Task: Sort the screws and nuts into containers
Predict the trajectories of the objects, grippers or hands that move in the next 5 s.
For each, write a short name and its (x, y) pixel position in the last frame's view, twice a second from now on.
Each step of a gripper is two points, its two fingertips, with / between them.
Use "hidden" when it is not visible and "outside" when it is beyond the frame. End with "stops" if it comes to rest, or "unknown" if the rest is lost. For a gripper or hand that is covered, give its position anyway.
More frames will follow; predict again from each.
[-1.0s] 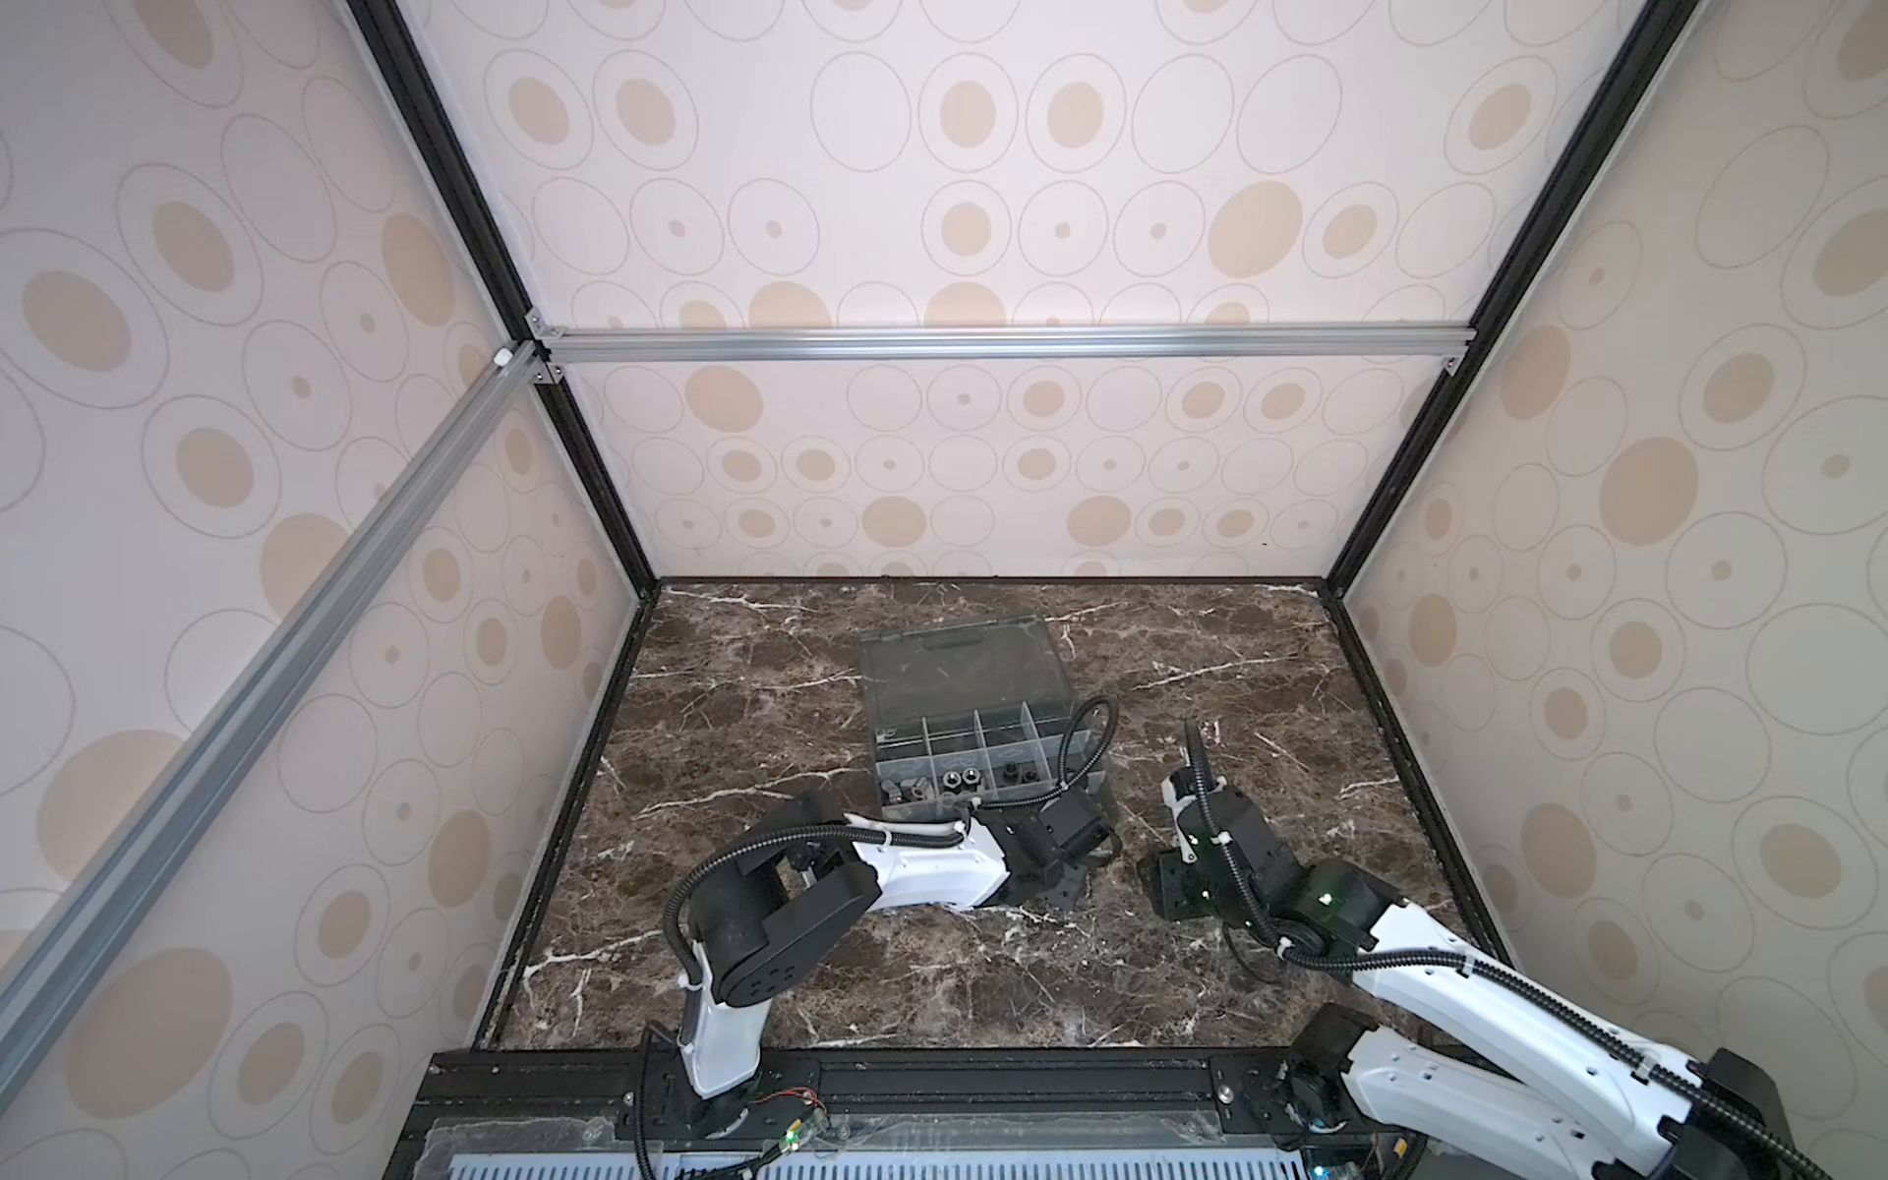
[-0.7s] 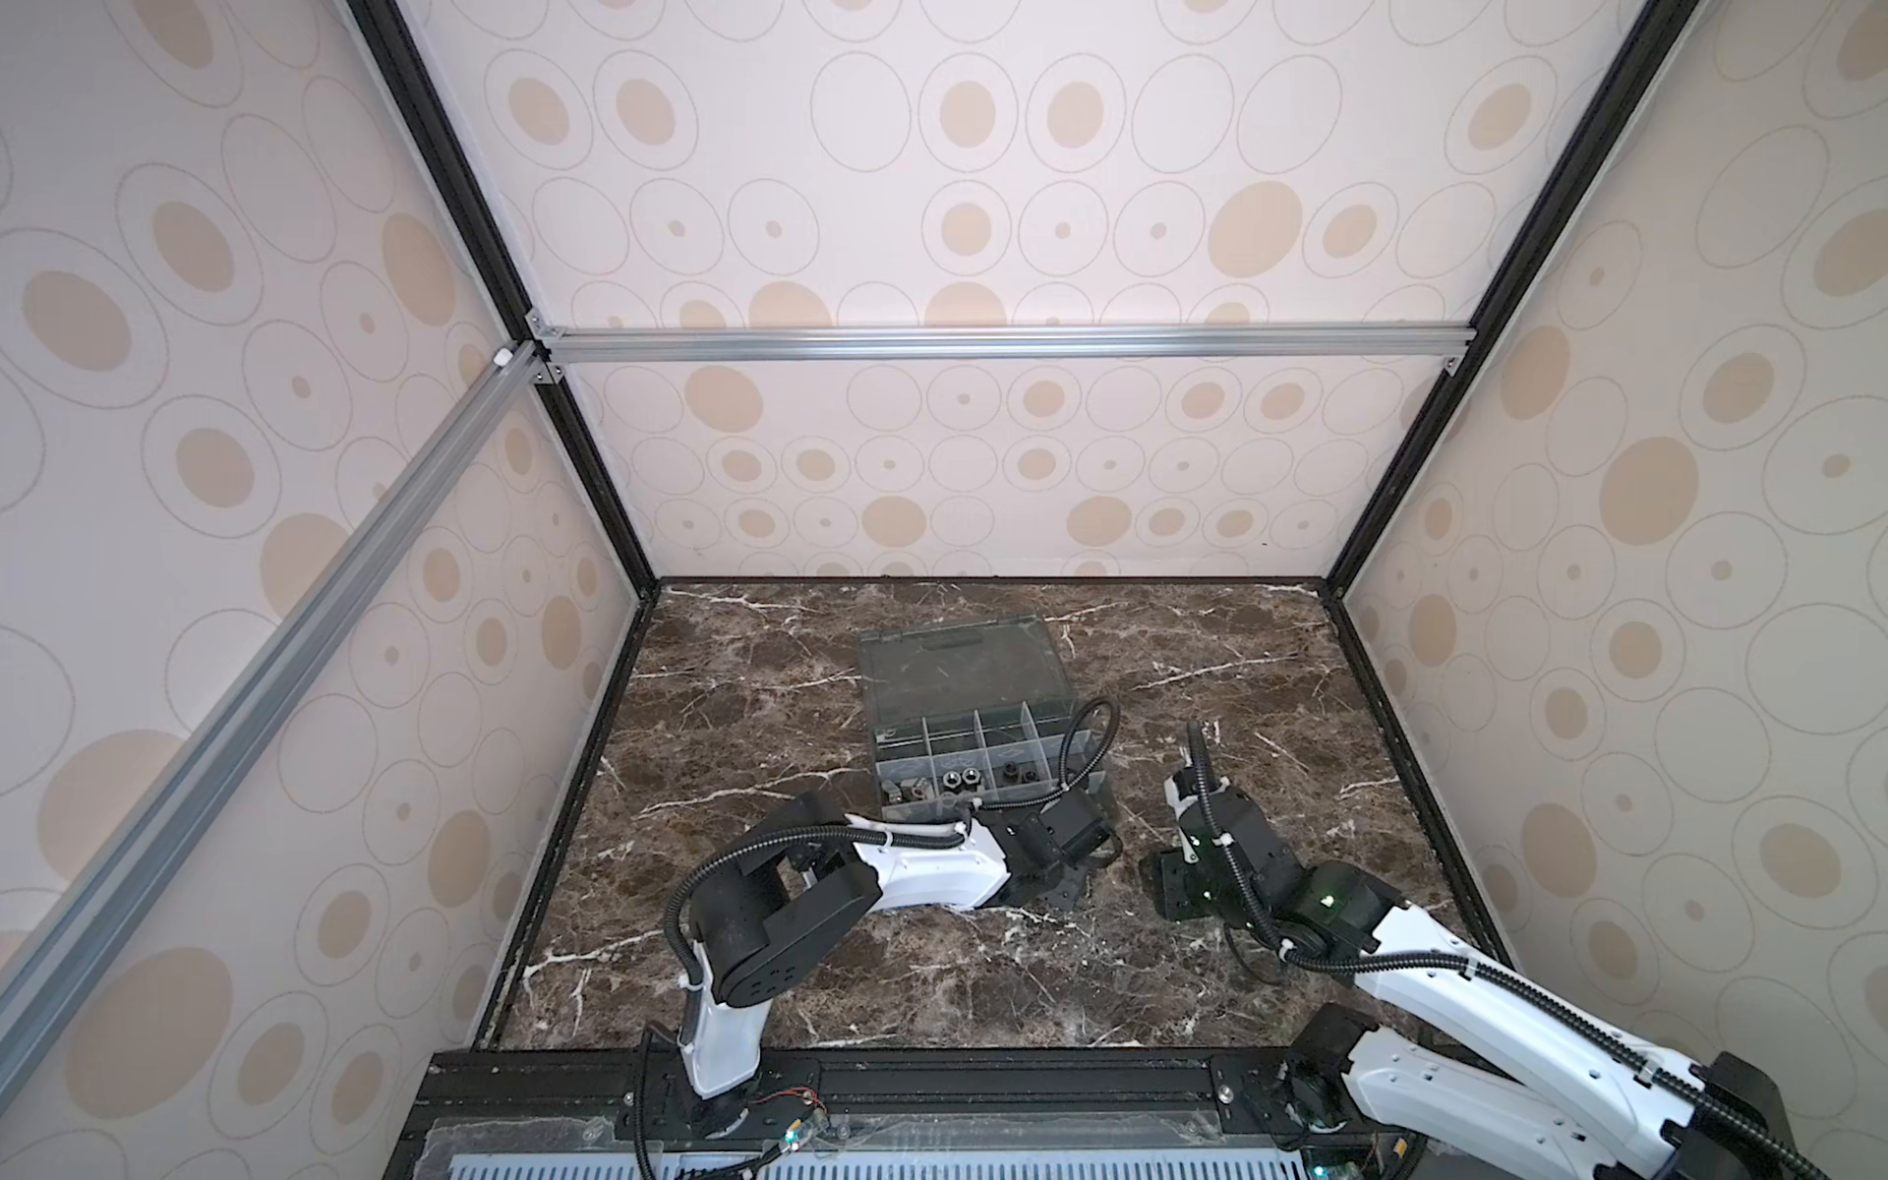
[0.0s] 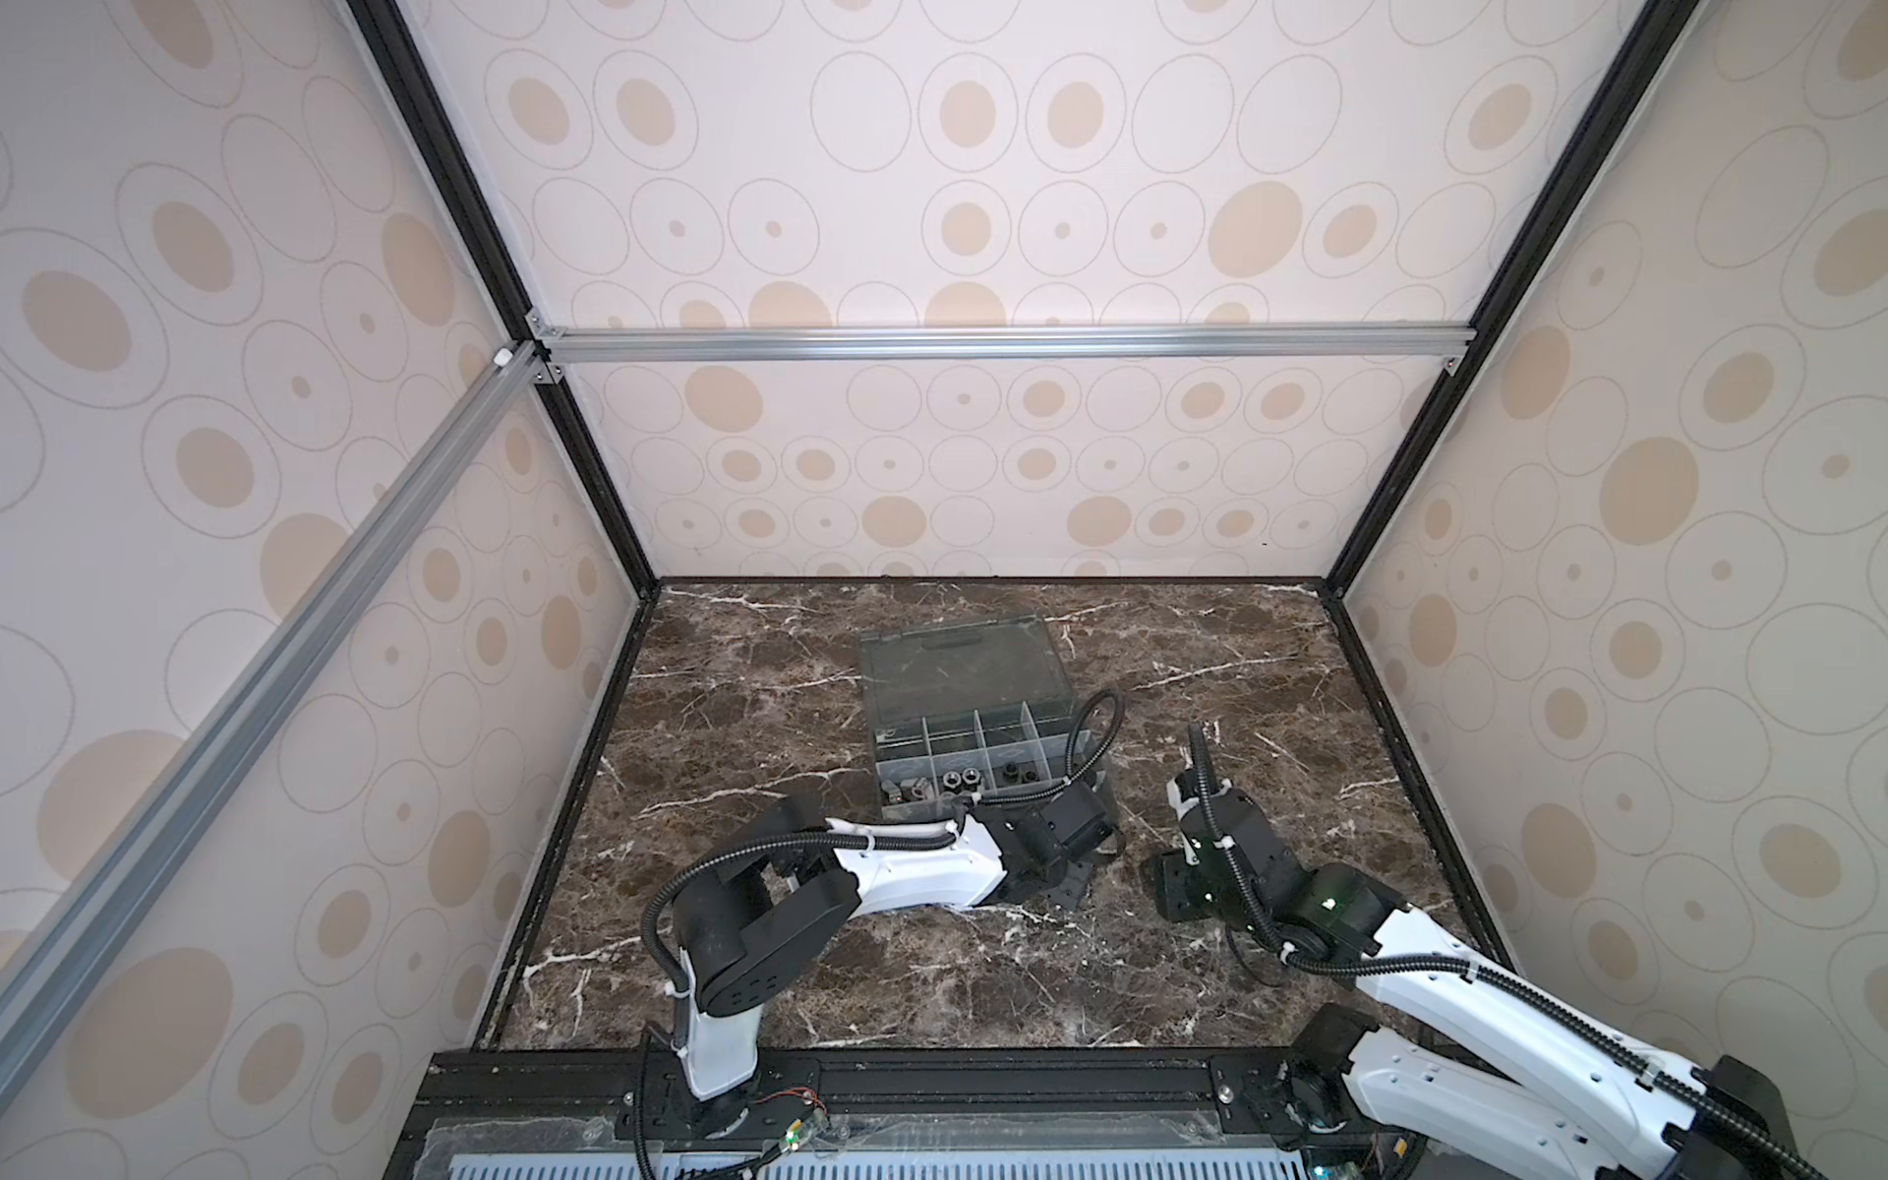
robot's left gripper: (1061, 860)/(1074, 865) (1075, 776)/(1088, 780) (1023, 739)/(1035, 742) (1020, 753)/(1036, 756) (1013, 758)/(1033, 762) (974, 731)/(996, 734) (797, 713)/(871, 704) (665, 806)/(748, 769) (623, 797)/(699, 747) (663, 780)/(742, 752) (706, 748)/(780, 737)
robot's right gripper: (1145, 867)/(1178, 863) (1146, 867)/(1179, 862) (1152, 865)/(1186, 861) (1158, 867)/(1193, 863) (1159, 868)/(1194, 865) (1168, 859)/(1204, 854) (1190, 781)/(1258, 773) (1222, 759)/(1306, 762) (1231, 736)/(1307, 747) (1217, 725)/(1291, 732) (1208, 733)/(1280, 738)

